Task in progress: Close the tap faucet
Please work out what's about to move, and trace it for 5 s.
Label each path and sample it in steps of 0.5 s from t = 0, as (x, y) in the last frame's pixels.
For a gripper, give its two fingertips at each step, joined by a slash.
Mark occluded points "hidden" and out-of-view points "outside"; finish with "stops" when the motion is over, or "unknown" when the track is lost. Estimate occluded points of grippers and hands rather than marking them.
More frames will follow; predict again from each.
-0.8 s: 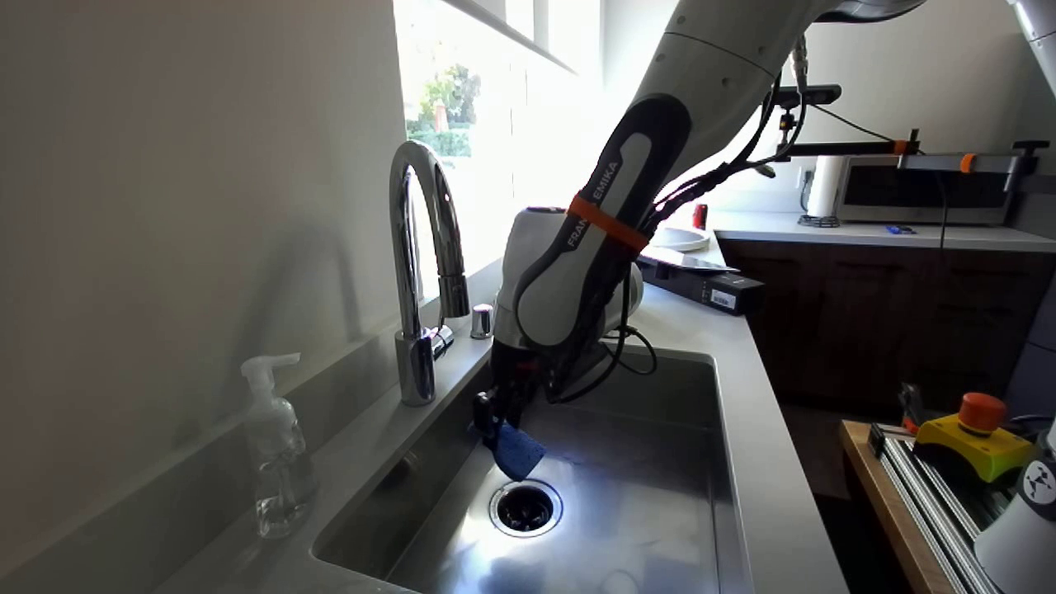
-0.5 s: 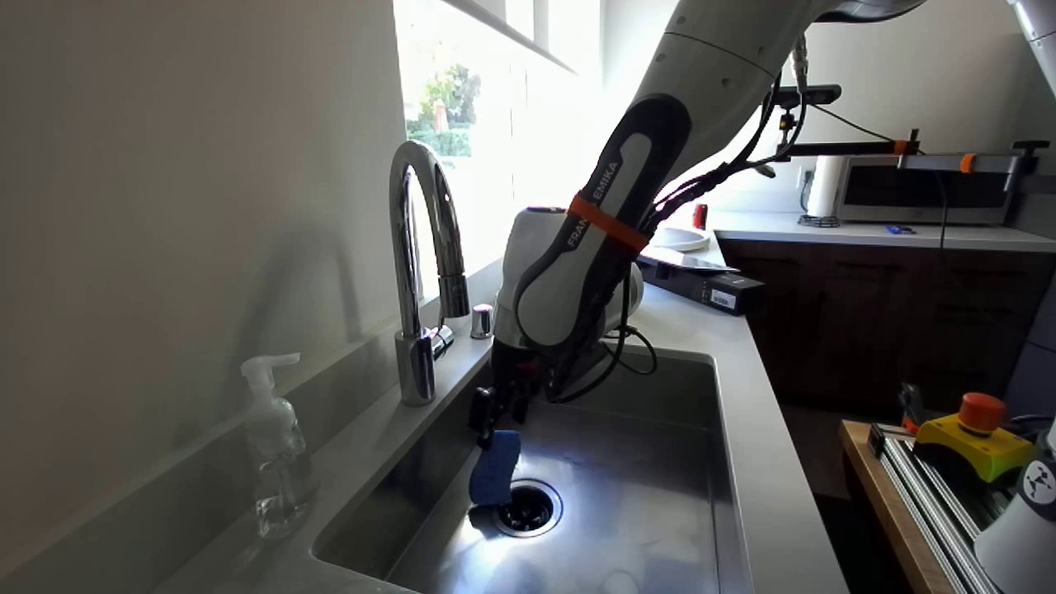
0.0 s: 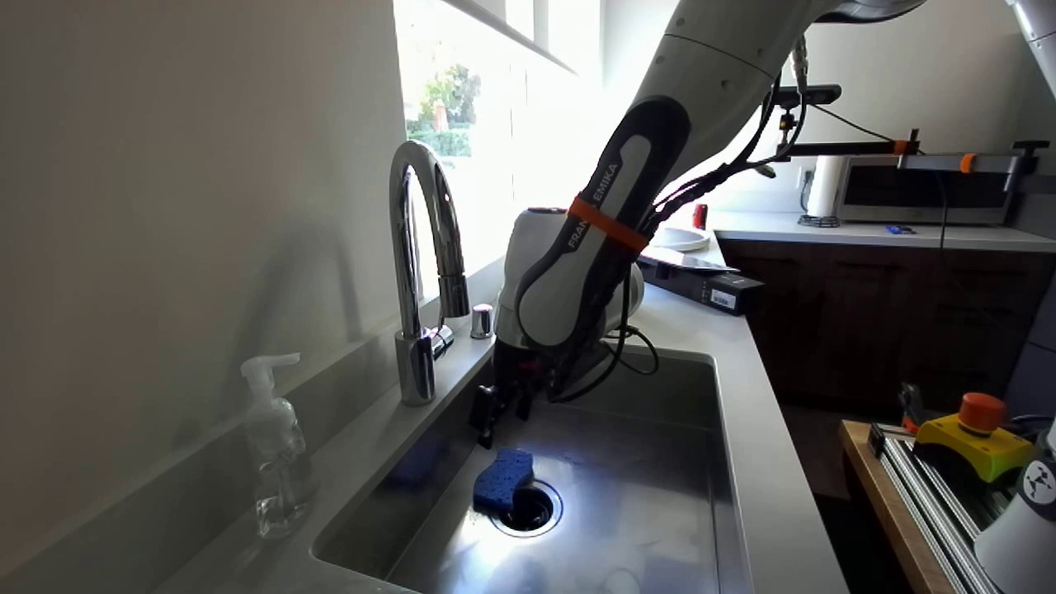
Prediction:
blue sponge: (503, 482) (503, 482) (503, 482) (503, 482) (503, 482) (499, 483) (492, 486) (489, 489) (487, 492) stops
gripper: (519, 418)/(486, 444) (533, 433)/(494, 456) (528, 446)/(482, 464) (531, 450)/(485, 465) (524, 456)/(478, 469) (519, 464)/(474, 474) (504, 466)/(483, 471) (483, 465)/(482, 465) (476, 459)/(475, 460) (488, 455)/(462, 464) (503, 455)/(457, 478)

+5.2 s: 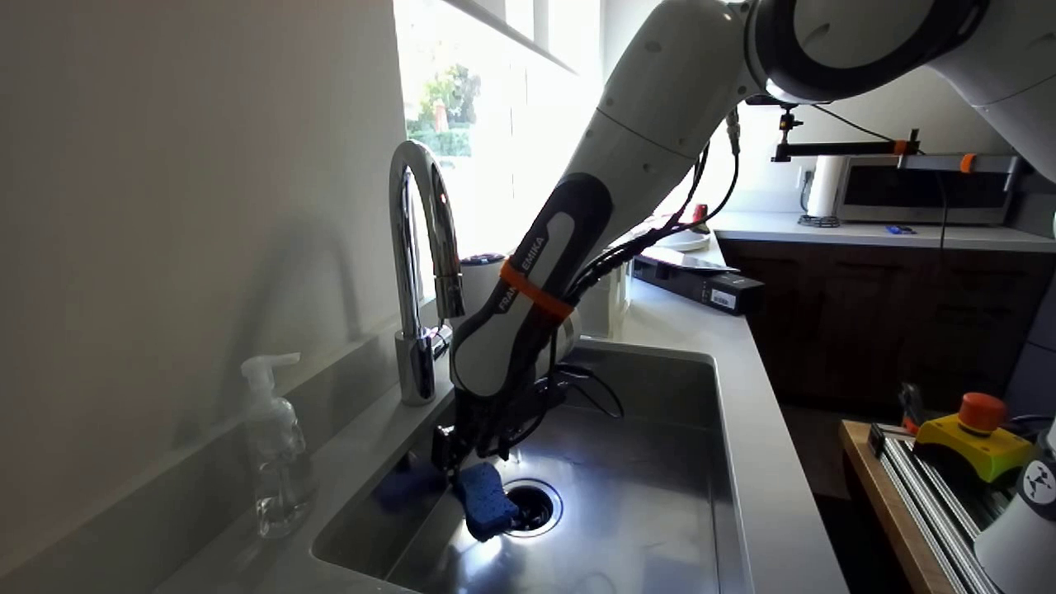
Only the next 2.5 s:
gripper: (501, 456)/(457, 481) (509, 450)/(469, 477) (527, 436)/(491, 463) (545, 420)/(516, 449) (559, 406)/(533, 435) (577, 389)/(556, 417)

